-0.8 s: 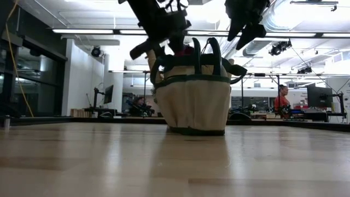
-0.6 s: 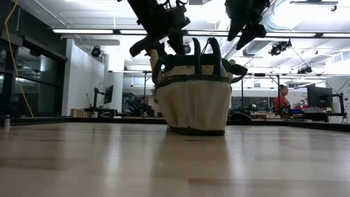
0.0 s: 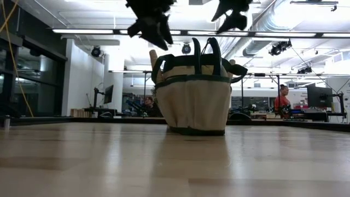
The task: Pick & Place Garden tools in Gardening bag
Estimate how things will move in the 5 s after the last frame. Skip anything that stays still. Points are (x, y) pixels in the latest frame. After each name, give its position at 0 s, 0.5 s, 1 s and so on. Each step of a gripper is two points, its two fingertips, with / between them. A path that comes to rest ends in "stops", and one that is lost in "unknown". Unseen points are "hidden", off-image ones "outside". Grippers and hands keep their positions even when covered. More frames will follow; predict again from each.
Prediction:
robot's left gripper: (173, 43)/(168, 49) (155, 33)/(155, 33) (143, 33)/(143, 33) (128, 39)/(128, 39) (126, 27)/(126, 27) (122, 26)/(122, 26) (126, 19)/(126, 19) (115, 22)/(115, 22) (100, 28)/(100, 28) (97, 32)/(97, 32) (97, 47)/(97, 47)
robot's right gripper: (213, 22)/(217, 34) (200, 34)/(201, 35) (175, 50)/(175, 50) (187, 74)/(187, 74) (194, 55)/(194, 55) (238, 29)/(238, 29) (251, 17)/(251, 18) (261, 28)/(261, 28) (274, 32)/(273, 32) (269, 42)/(269, 42) (269, 54)/(269, 54)

